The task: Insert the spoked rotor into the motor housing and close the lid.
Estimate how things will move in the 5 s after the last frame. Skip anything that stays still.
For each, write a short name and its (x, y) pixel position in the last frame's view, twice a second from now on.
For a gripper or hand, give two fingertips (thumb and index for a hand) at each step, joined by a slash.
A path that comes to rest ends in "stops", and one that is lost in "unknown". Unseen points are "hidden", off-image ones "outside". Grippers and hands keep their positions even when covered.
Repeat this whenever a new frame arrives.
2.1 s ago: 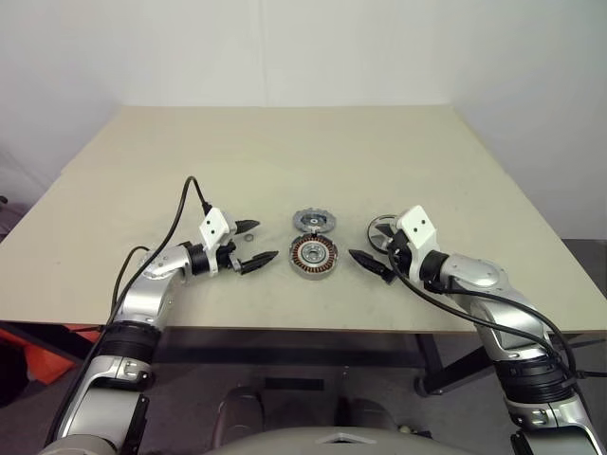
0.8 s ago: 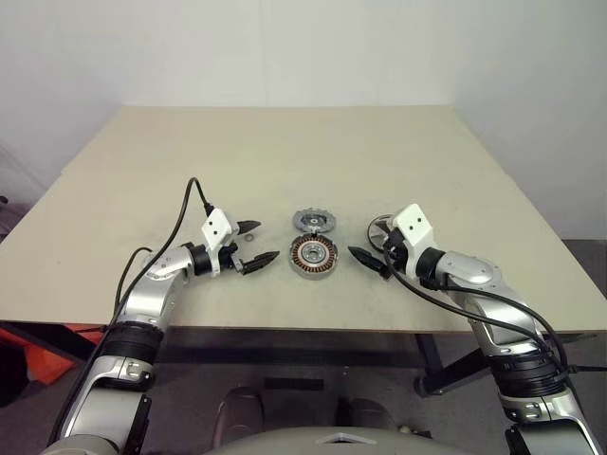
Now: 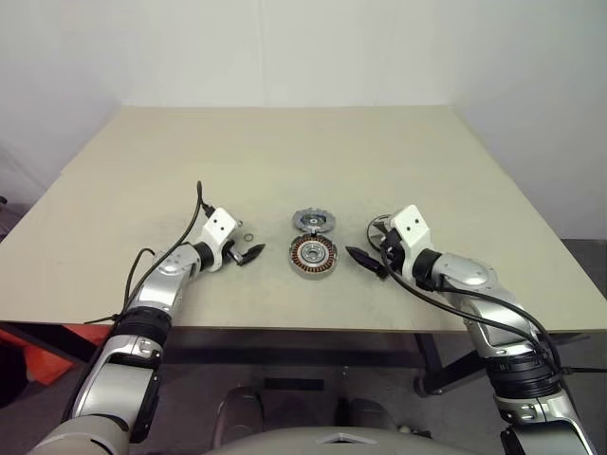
small metal ring: (249, 237) (247, 238) (247, 238) (248, 237) (252, 236) (256, 235) (272, 234) (311, 229) (323, 247) (320, 250) (319, 252)
left gripper: (266, 245)/(243, 223) (259, 242)/(243, 227) (246, 244)/(236, 234) (250, 242)/(240, 234) (256, 239)/(247, 231) (259, 238)/(252, 231) (274, 236)/(270, 231) (310, 232)/(307, 225) (323, 250)/(321, 244) (321, 253)/(318, 246) (319, 255)/(316, 247)
right gripper: (345, 246)/(372, 224) (345, 246)/(372, 223) (346, 243)/(374, 220) (345, 243)/(373, 221) (345, 243)/(373, 221) (344, 243)/(372, 221) (346, 252)/(375, 229) (355, 272)/(385, 248) (362, 269)/(395, 247) (360, 260)/(391, 240) (358, 258)/(390, 239)

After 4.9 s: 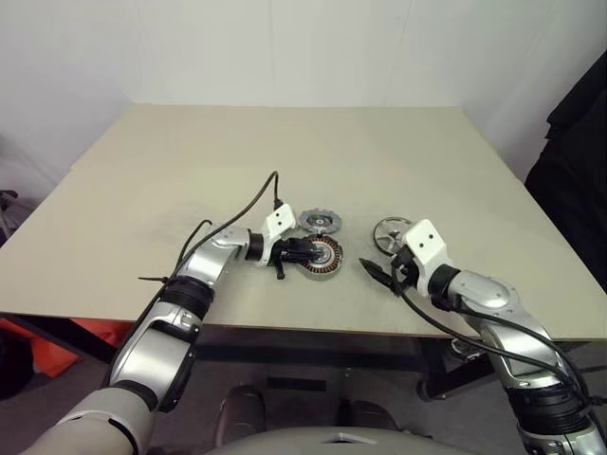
spoked metal rotor: (396, 236) (396, 236) (396, 236) (394, 236) (390, 232) (385, 223) (379, 215) (337, 212) (311, 247) stops
left gripper: (319, 255)/(316, 248) (322, 257)/(316, 243) (308, 245)/(302, 233) (299, 247)/(293, 237) (299, 251)/(293, 241) (296, 250)/(290, 240) (294, 250)/(287, 239) (286, 248)/(279, 239) (276, 254)/(268, 245) (275, 256)/(267, 246) (269, 258)/(263, 247)
right gripper: (358, 258)/(390, 239) (358, 260)/(390, 240) (350, 250)/(379, 229) (383, 230)/(420, 217) (415, 221)/(457, 216) (401, 217)/(428, 216) (388, 212)/(399, 216) (345, 212)/(348, 220) (320, 243)/(320, 249) (322, 238)/(322, 245) (322, 234)/(325, 261)

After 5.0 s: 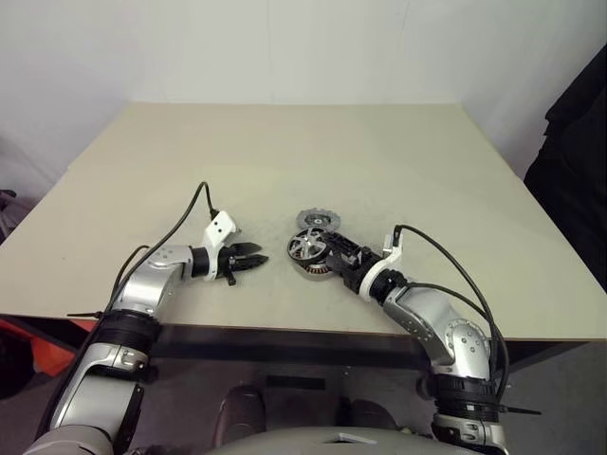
motor housing with copper coils: (316, 257) (316, 257) (318, 257) (316, 257) (316, 257) (316, 257) (316, 257) (316, 255) (323, 235) (460, 263) (459, 270)
round gray lid: (318, 221) (318, 221) (320, 221) (319, 221) (319, 221) (319, 221) (319, 221) (320, 221) (336, 212) hidden (453, 235)
spoked metal rotor: (310, 246) (310, 246) (312, 246) (313, 247) (316, 248) (316, 252) (316, 253) (316, 251) (323, 233) (461, 260) (460, 267)
right gripper: (322, 234)/(325, 261) (345, 220)/(351, 234) (312, 223)/(334, 202) (307, 239)/(325, 217) (313, 250)/(331, 230) (319, 253)/(340, 234) (321, 252)/(343, 233) (322, 250)/(343, 232) (330, 250)/(351, 231) (332, 249)/(355, 231) (352, 252)/(374, 235)
human hand: outside outside (569, 165)/(553, 171) (535, 159)/(518, 168) (458, 138)/(439, 155) (353, 209)/(332, 219) (325, 242)/(309, 253) (324, 246)/(305, 258) (343, 227)/(298, 241) (468, 246)/(435, 261) (562, 203)/(542, 211)

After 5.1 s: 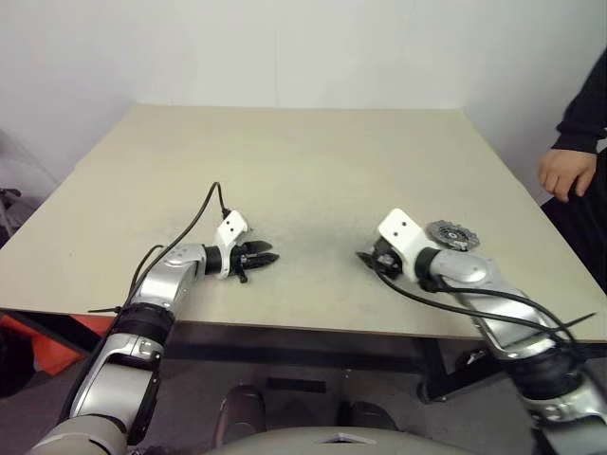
motor housing with copper coils: (459, 271) hidden (461, 274) (460, 273) (447, 263) (384, 234) (324, 237) (317, 230) (310, 237) stops
round gray lid: (453, 235) (455, 236) (456, 236) (455, 236) (448, 232) (387, 211) (339, 214) stops
spoked metal rotor: (460, 268) hidden (464, 271) (462, 270) (448, 260) (385, 229) (324, 231) (318, 226) (310, 233) stops
left gripper: (280, 256)/(273, 246) (307, 262)/(301, 250) (329, 269)/(324, 254) (325, 270)/(320, 256) (320, 267)/(315, 254) (306, 258)/(300, 245) (264, 242)/(256, 231) (257, 248)/(249, 237) (256, 247)/(249, 237) (270, 243)/(262, 231) (273, 243)/(266, 231)
right gripper: (356, 252)/(377, 236) (414, 274)/(432, 255) (454, 289)/(470, 268) (452, 288)/(468, 268) (441, 277)/(451, 261) (376, 251)/(386, 235) (311, 247)/(320, 232) (300, 226)/(306, 216) (296, 228)/(305, 221) (317, 220)/(327, 211) (310, 264)/(312, 237)
human hand: (580, 194)/(563, 201) (568, 177)/(558, 185) (554, 177)/(545, 188) (540, 178)/(532, 188) (537, 171)/(530, 180) (553, 149)/(543, 156) (553, 148)/(543, 154) (550, 149)/(538, 155) (551, 152)/(538, 158) (559, 155)/(546, 163) (550, 159)/(539, 165)

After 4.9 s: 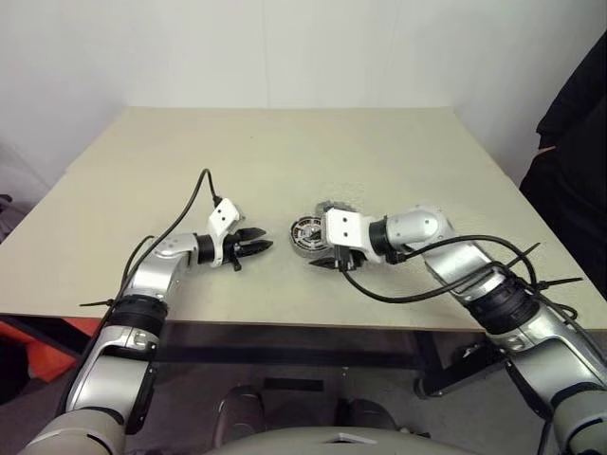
motor housing with copper coils: (313, 237) (314, 237) (315, 237) (309, 234) (300, 231) (289, 236) (285, 239) (286, 239) (285, 239) stops
round gray lid: (337, 211) (338, 211) (340, 212) (346, 218) (337, 222) (331, 230) (330, 237) (330, 237) (329, 236) (326, 235) (324, 231)
spoked metal rotor: (313, 233) (314, 233) (315, 233) (309, 230) (300, 227) (289, 232) (285, 235) (286, 235) (285, 235) stops
left gripper: (274, 243)/(267, 231) (270, 243)/(264, 231) (268, 246)/(262, 234) (267, 245)/(260, 234) (265, 245)/(257, 234) (263, 244)/(255, 234) (263, 244)/(255, 233) (263, 245)/(256, 235) stops
right gripper: (308, 263)/(309, 236) (319, 268)/(322, 241) (322, 254)/(322, 235) (305, 249)/(310, 231) (289, 244)/(298, 228) (280, 234)/(291, 220) (280, 212)/(294, 204) (317, 214)/(330, 221) (333, 226)/(346, 247) (322, 226)/(335, 251) (303, 215)/(315, 238)
human hand: (550, 159)/(539, 165) (550, 159)/(539, 165) (548, 161)/(537, 167) (542, 157)/(530, 163) (535, 153)/(523, 159) (537, 153)/(525, 159) (543, 155)/(530, 160) (545, 155)/(533, 161) (545, 155)/(533, 161) (539, 154)/(527, 159) (537, 152)/(525, 158)

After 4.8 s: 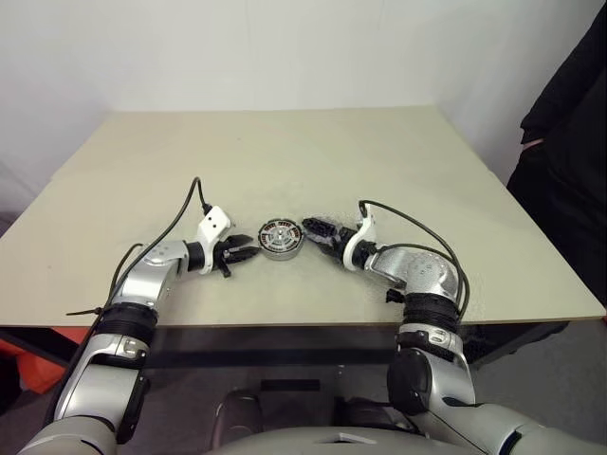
motor housing with copper coils: (280, 239) (282, 240) (283, 240) (282, 240) (282, 240) (282, 240) (282, 241) (282, 246) (283, 253) (284, 255) (287, 257)
round gray lid: (324, 234) (323, 225) (294, 217) (287, 218) (286, 220) (287, 221) (287, 222) (285, 233) (284, 246) (285, 249) (287, 254)
spoked metal rotor: (280, 235) (282, 236) (283, 236) (282, 237) (282, 237) (282, 237) (282, 238) (282, 243) (283, 250) hidden hidden
right gripper: (303, 222)/(317, 245) (304, 204)/(313, 228) (266, 193)/(289, 199) (267, 195)/(297, 185) (265, 209)/(290, 197) (267, 218)/(289, 205) (271, 218)/(295, 205) (271, 231)/(293, 214) (270, 247)/(289, 226) (271, 250)/(288, 228) (274, 258)/(289, 234)

